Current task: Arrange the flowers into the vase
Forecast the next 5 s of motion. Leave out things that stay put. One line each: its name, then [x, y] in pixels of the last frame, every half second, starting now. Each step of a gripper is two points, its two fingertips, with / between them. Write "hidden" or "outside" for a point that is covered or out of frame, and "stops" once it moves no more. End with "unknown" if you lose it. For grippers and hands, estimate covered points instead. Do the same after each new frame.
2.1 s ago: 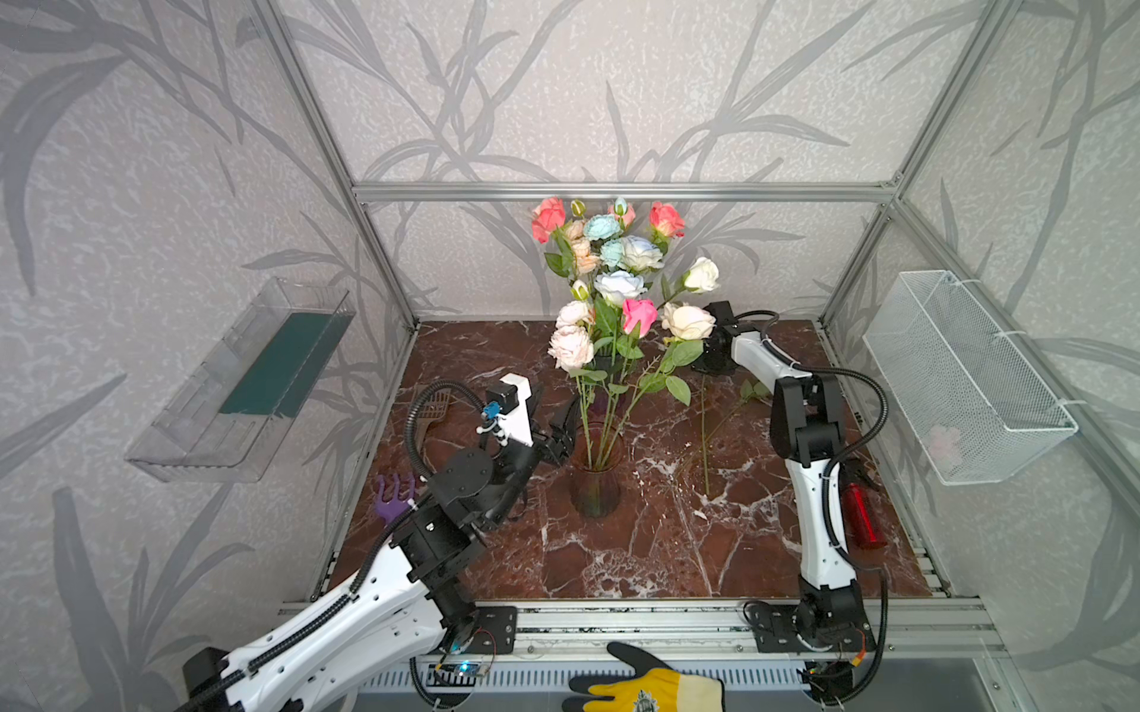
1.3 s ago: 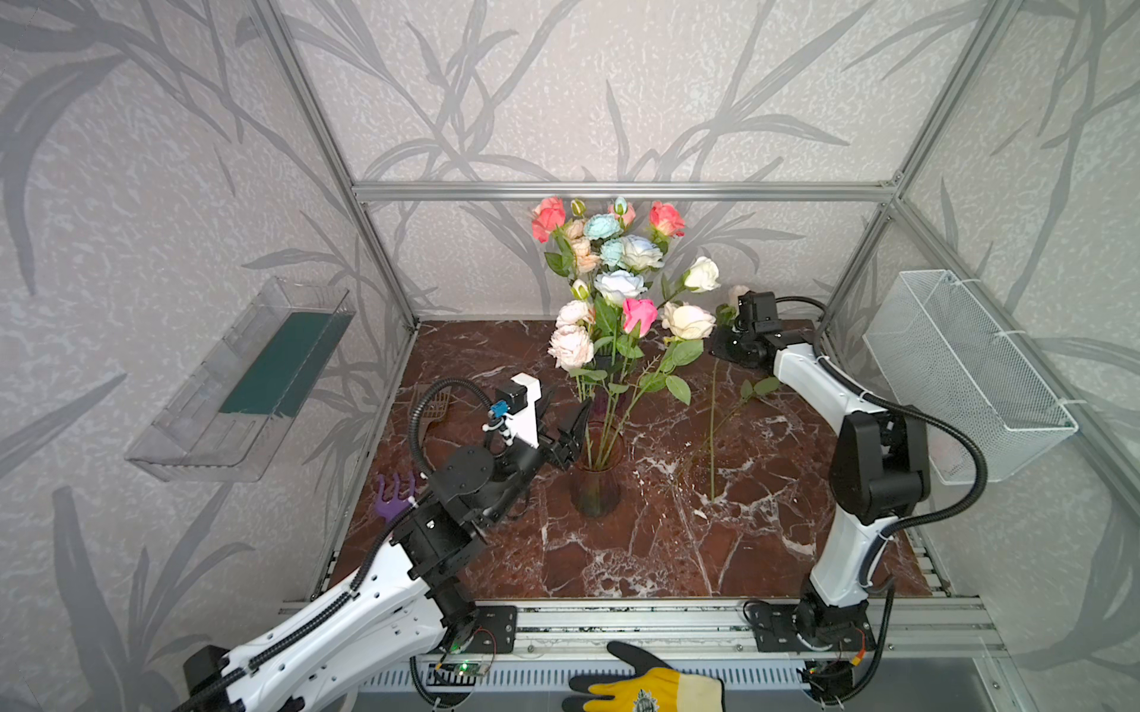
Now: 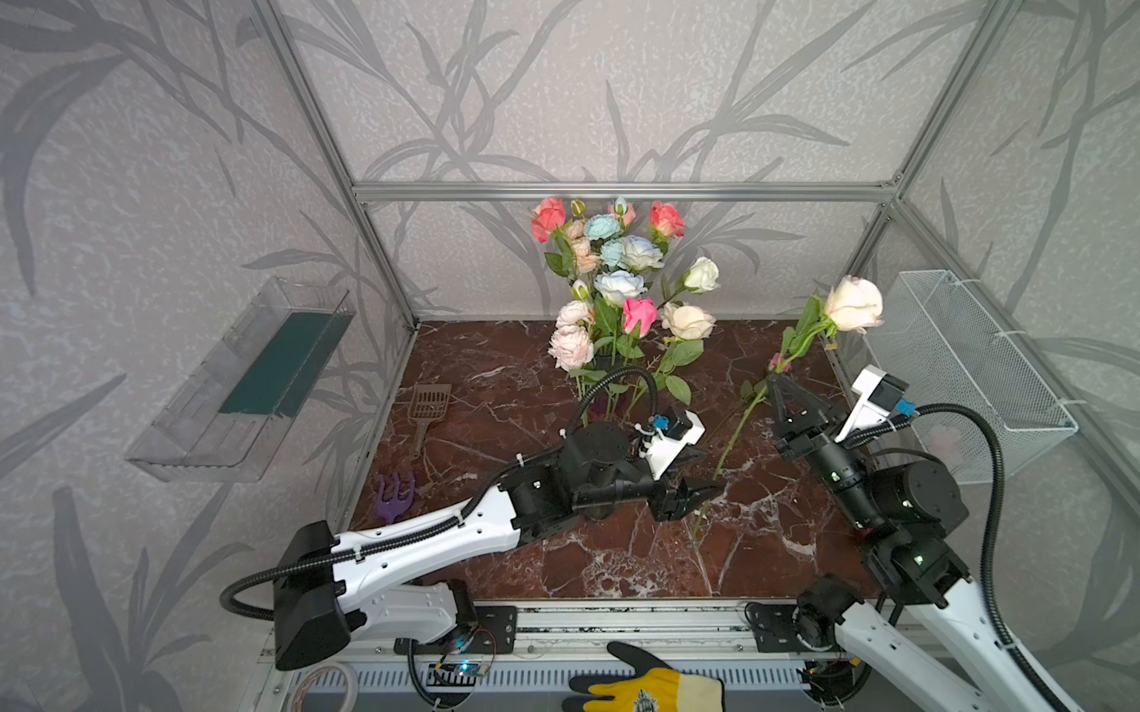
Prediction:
cream long-stemmed rose: [800, 365] [793, 361] [780, 359] [685, 285] [614, 258] [581, 270] [583, 304] [583, 333] [594, 353] stops
left gripper: [704, 456]/[725, 486] [718, 443]/[736, 470] [718, 440]/[730, 452] [653, 397]/[666, 400] [602, 369]/[615, 371] [580, 364]/[592, 366] [588, 386]/[599, 389] [594, 403]/[605, 409] [586, 407]/[602, 413] [561, 395]/[585, 400] [538, 372]/[568, 373]
right gripper: [768, 377]/[778, 374] [759, 379]/[769, 376] [750, 385]/[765, 377] [757, 399]/[776, 389] [757, 405]/[777, 394] [752, 406]/[774, 396] [748, 408]/[771, 397] [748, 408]/[771, 397] [744, 409]/[767, 399] [742, 416]/[761, 404] [744, 420]/[759, 405]

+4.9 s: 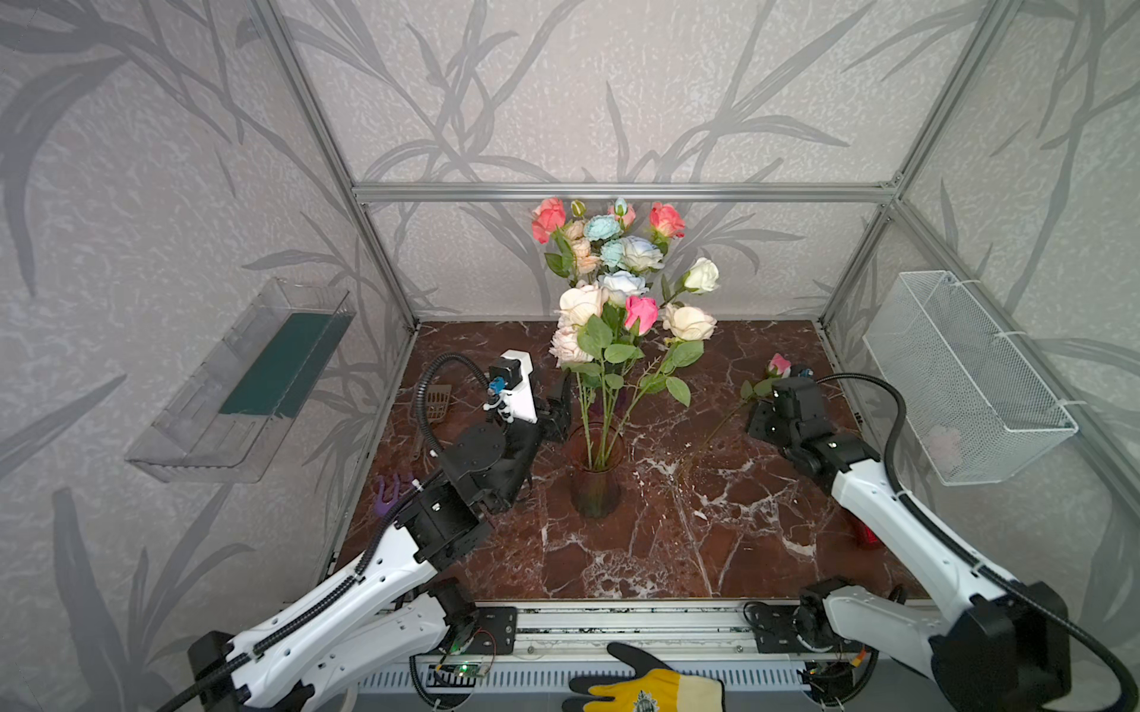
pink long-stemmed rose: [752, 409] [752, 409] [752, 409] [744, 409] [736, 400] [736, 379] [744, 360] [777, 348] [786, 345] [782, 356] [793, 352]
left gripper: [540, 372]/[570, 374] [525, 368]/[558, 370] [525, 368]/[558, 370] [528, 370]/[560, 373] [540, 374]/[571, 379] [561, 384]/[591, 391] [591, 395]/[619, 408] [653, 413]/[676, 440] [709, 427]/[732, 456] [720, 427]/[737, 445] [725, 427]/[736, 434]
right gripper: [746, 424]/[761, 406] [727, 393]/[746, 397] [727, 399]/[746, 404] [725, 396]/[740, 402] [725, 391]/[737, 395] [726, 385]/[737, 384] [733, 380]/[744, 375] [756, 377]/[766, 374] [753, 384]/[764, 379] [750, 397]/[764, 392] [745, 406]/[766, 397]

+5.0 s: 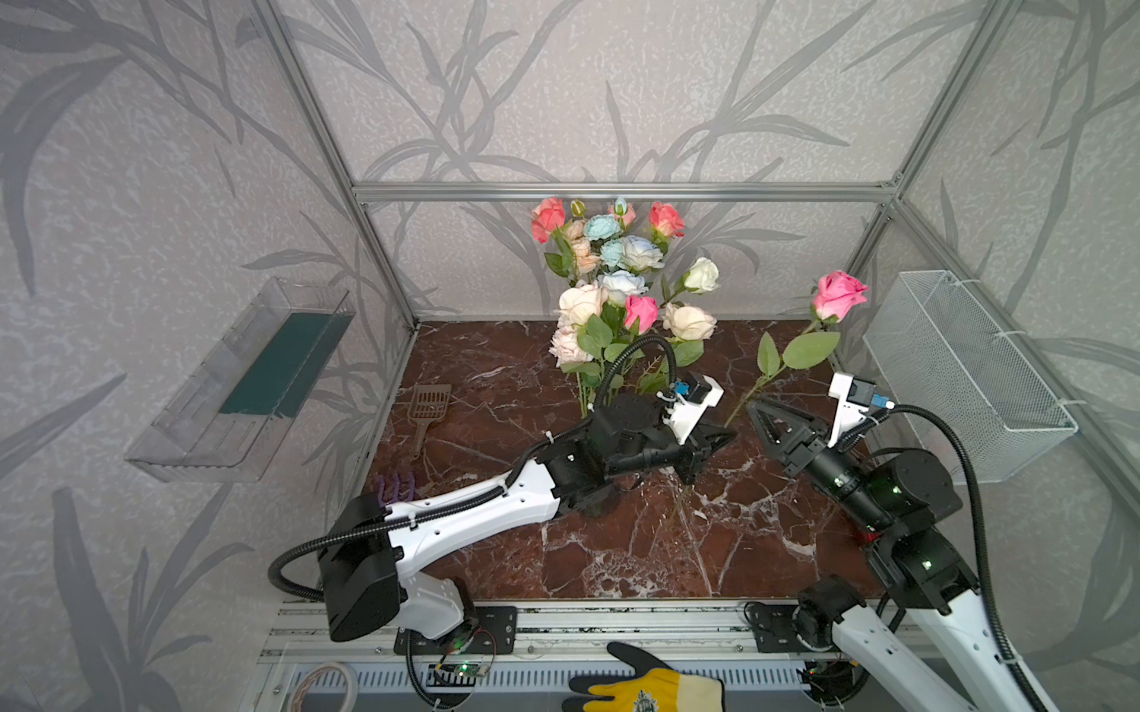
pink long-stemmed rose: [793, 352] [663, 281] [581, 272] [609, 320] [574, 354] [551, 369] [564, 353] [608, 361] [614, 378] [636, 380] [648, 377]
left gripper: [725, 427]/[736, 434] [629, 370]/[643, 372] [565, 352]/[577, 352] [582, 390]/[593, 393] [576, 395]/[594, 400] [573, 398]/[597, 403] [584, 385]/[596, 387] [601, 396]/[613, 401] [592, 406]/[610, 412] [546, 414]/[574, 418] [508, 462]/[536, 462]
right gripper: [745, 406]/[766, 397] [757, 409]/[773, 401] [748, 409]/[764, 401] [746, 413]/[764, 404] [746, 413]/[764, 404] [746, 413]/[764, 404] [744, 417]/[762, 410] [739, 424]/[757, 417] stops

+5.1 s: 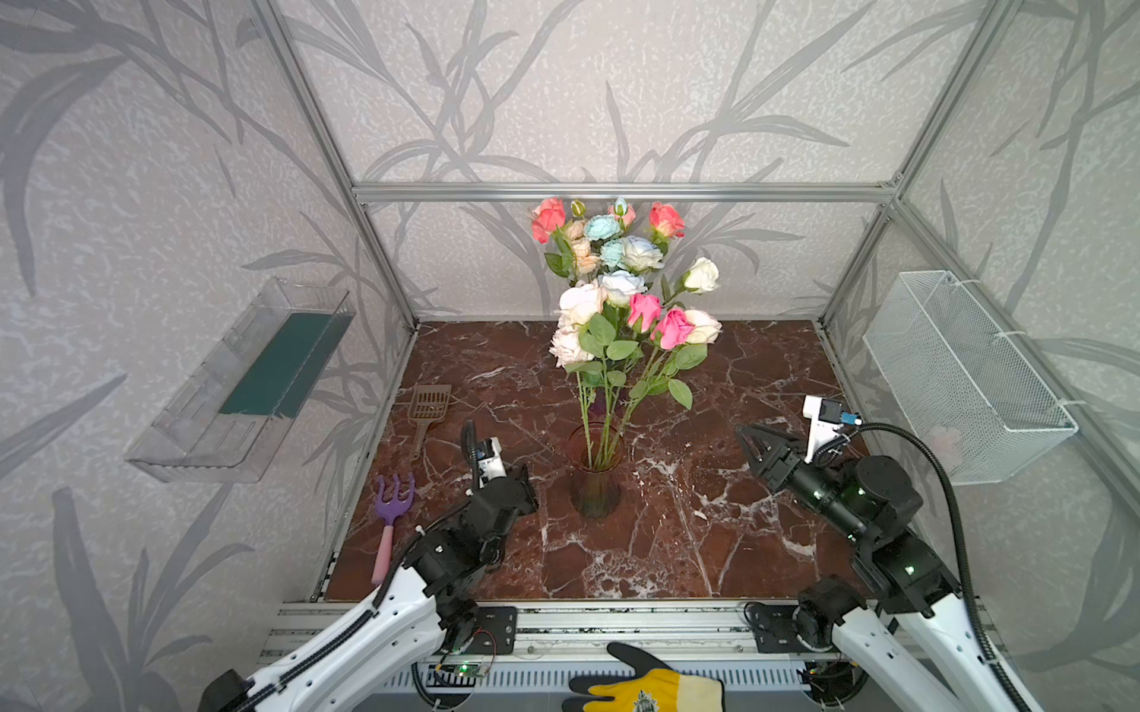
cream long-stemmed rose: [593, 354] [593, 354] [611, 355] [676, 358] [686, 361] stops
pink long-stemmed rose: [648, 377] [648, 377] [664, 384] [718, 406] stops
reddish ribbed glass vase: [595, 477] [595, 477] [605, 477] [636, 475] stops
left gripper: [504, 477]/[531, 477] [531, 498]/[558, 506] [565, 488]/[581, 495] [602, 467]/[615, 476] [594, 442]/[614, 449] [549, 425]/[580, 420] [508, 424]/[538, 422] [473, 421]/[502, 420] [467, 423]/[496, 420] [469, 419]/[498, 418] [474, 417]/[502, 417]
right gripper: [734, 427]/[752, 424] [734, 429]/[752, 425] [738, 433]/[755, 429] [745, 441]/[762, 435] [758, 441]/[779, 438] [757, 446]/[785, 446] [741, 449]/[771, 445] [727, 441]/[758, 435] [727, 436]/[757, 426] [748, 427]/[778, 417] [748, 427]/[778, 417]

